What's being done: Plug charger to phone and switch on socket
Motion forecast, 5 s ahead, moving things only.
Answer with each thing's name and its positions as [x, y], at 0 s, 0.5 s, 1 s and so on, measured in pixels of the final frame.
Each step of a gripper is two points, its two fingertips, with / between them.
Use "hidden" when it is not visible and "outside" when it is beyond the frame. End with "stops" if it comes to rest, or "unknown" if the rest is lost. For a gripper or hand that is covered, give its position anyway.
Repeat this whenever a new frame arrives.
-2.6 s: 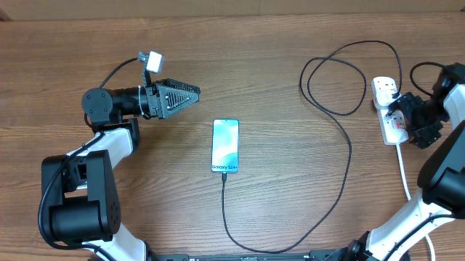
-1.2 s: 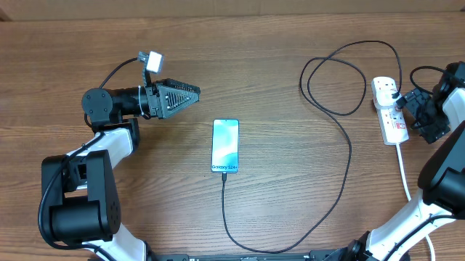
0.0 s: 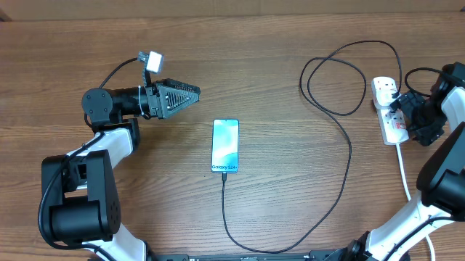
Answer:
robot's right gripper: [391, 112]/[414, 137] [380, 118]/[405, 141] [381, 117]/[409, 136] stops

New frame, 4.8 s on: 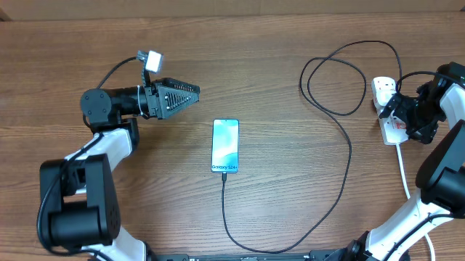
robot's left gripper: [199, 90]/[198, 97] [196, 86]/[196, 107] [195, 86]/[196, 112] [195, 88]/[196, 118] [194, 90]/[196, 123] [194, 90]/[196, 124] [184, 74]/[188, 65] [173, 112]/[197, 99] [154, 108]/[187, 106] [142, 101]/[181, 112] [140, 119]/[181, 134]

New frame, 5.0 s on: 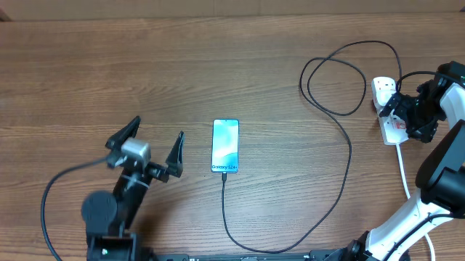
robot's left gripper: [140, 119]/[181, 134] [123, 140]/[164, 146] [128, 147]/[167, 149] [129, 152]/[168, 155] stops
robot's right gripper: [381, 115]/[409, 134] [381, 115]/[409, 134] [381, 115]/[409, 134] [381, 115]/[409, 134] [381, 115]/[409, 134] [381, 115]/[409, 134] [381, 115]/[409, 134] [381, 115]/[409, 134] [381, 115]/[409, 134] [389, 106]/[418, 125] [405, 90]/[437, 111]

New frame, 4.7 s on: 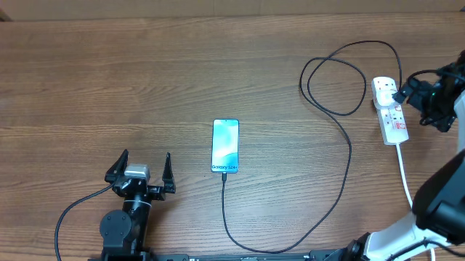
robot's right gripper: [397, 98]/[427, 117] [410, 87]/[443, 107] [404, 82]/[438, 101] [367, 77]/[403, 89] [354, 76]/[390, 87] [346, 100]/[380, 111] [347, 100]/[381, 111] [348, 99]/[382, 110] [339, 134]/[372, 145] [343, 129]/[377, 140] [338, 121]/[373, 129]

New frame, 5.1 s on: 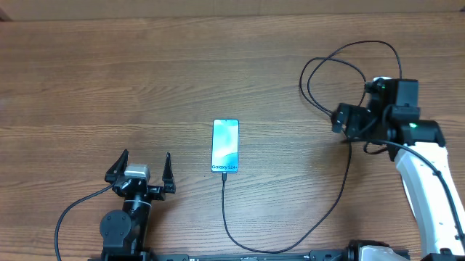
robot's right gripper: [332, 115]/[366, 122] [316, 109]/[351, 111] [314, 130]/[348, 131] [314, 141]/[347, 141] [314, 145]/[347, 143] [314, 151]/[346, 148] [316, 157]/[349, 154] [319, 153]/[354, 148] stops

